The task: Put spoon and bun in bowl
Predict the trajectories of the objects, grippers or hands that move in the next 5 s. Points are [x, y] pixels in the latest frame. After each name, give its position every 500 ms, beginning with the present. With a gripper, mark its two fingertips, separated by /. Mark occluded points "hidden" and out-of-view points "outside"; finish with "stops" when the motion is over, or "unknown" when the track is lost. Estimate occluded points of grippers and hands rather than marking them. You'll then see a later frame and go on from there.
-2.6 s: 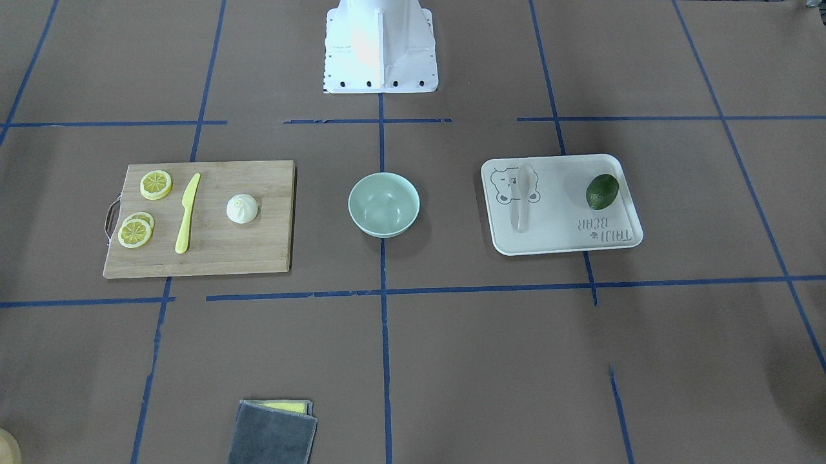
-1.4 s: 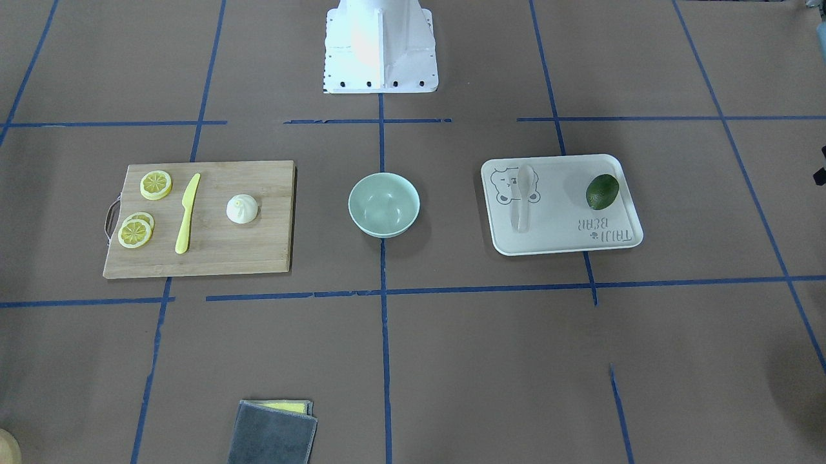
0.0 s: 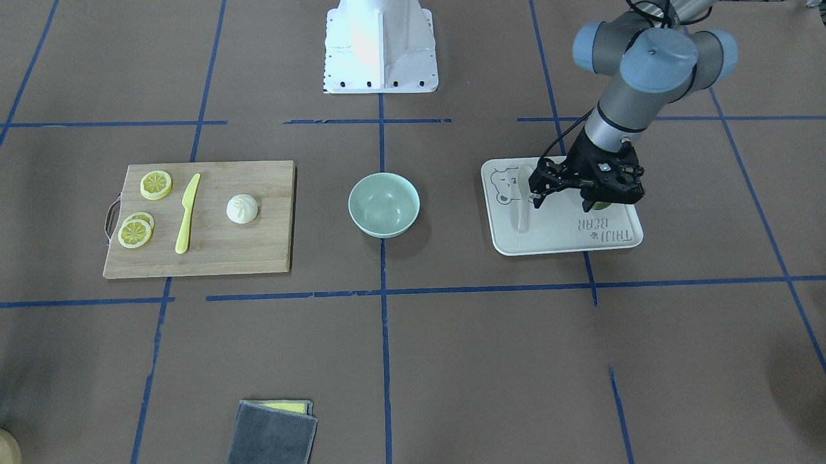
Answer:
white spoon: [523, 196] [523, 196] [523, 196] [523, 196] [522, 194] [521, 190] [520, 187] [505, 185] [473, 188] [443, 190] [427, 185]
robot's left gripper: [580, 210]/[535, 207] [553, 208]/[512, 207] [540, 214]/[505, 213] [538, 216]/[507, 215] [533, 215]/[510, 215] [525, 214]/[517, 214] [524, 200]/[515, 199] [503, 206]/[495, 206] [467, 207]/[459, 208] [456, 211]/[448, 212] [438, 208]/[431, 209]
robot's right gripper: outside outside [9, 192]/outside [25, 193]/outside [31, 192]/outside [32, 192]/outside [64, 192]/[11, 195] [166, 187]/[113, 189] [234, 185]/[186, 186] [268, 196]/[221, 197] [266, 207]/[220, 207]

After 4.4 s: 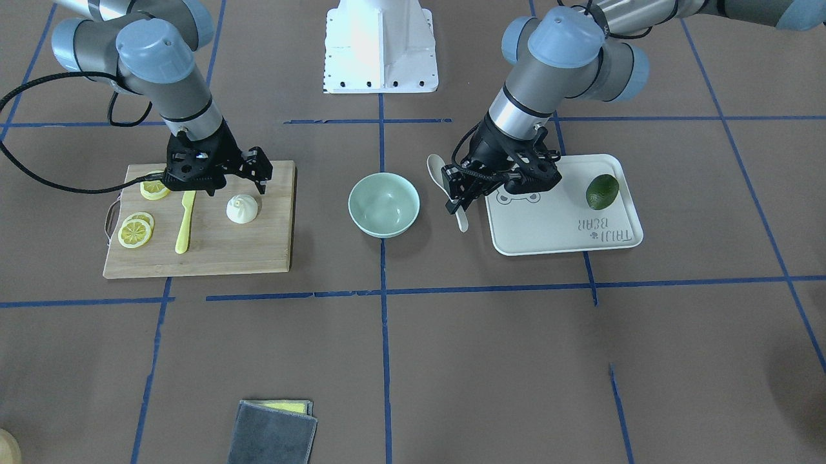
white spoon: [447, 191] [429, 186] [423, 185] [410, 195] [394, 207] [389, 214] stops
white bun: [241, 209] [241, 209] [241, 209] [242, 209] [244, 209] [251, 207] [270, 205] [322, 201] [353, 199] [369, 197] [372, 199]
robot's left gripper: [457, 212]/[450, 213] [442, 208]/[434, 209] [434, 208]/[426, 209] [422, 212]/[415, 214] [404, 229]/[398, 231] [411, 222]/[388, 225] [443, 204]/[403, 208] [506, 209]/[459, 212] [580, 226]/[529, 226] [641, 238]/[586, 237] [688, 242]/[629, 240]
robot's right gripper: [262, 192]/[215, 194] [268, 206]/[222, 206] [264, 208]/[221, 208] [251, 209]/[240, 209] [249, 207]/[242, 208] [248, 206]/[243, 206] [272, 201]/[267, 202] [324, 196]/[319, 197] [366, 193]/[361, 194] [383, 192]/[377, 194] [404, 184]/[362, 192]

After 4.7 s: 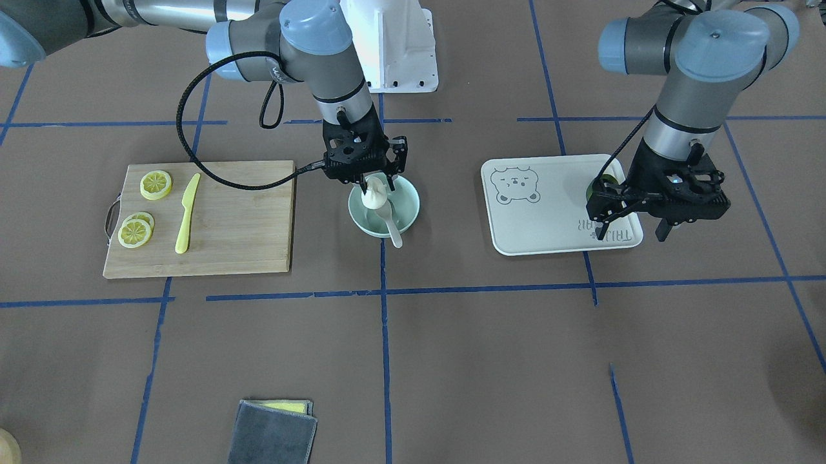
white bun: [374, 196] [371, 201] [368, 206] stops
robot's left gripper: [655, 239]/[599, 238] [711, 243]/[651, 241] [769, 244]/[705, 240] outside/[772, 211] outside/[804, 192] outside/[812, 187] outside/[810, 173] outside/[816, 158] outside stops
robot's right gripper: [391, 191]/[372, 194] [409, 181]/[361, 190] [407, 183]/[359, 192] [332, 194]/[280, 202] [205, 183]/[143, 191] [15, 177]/outside outside outside outside outside outside

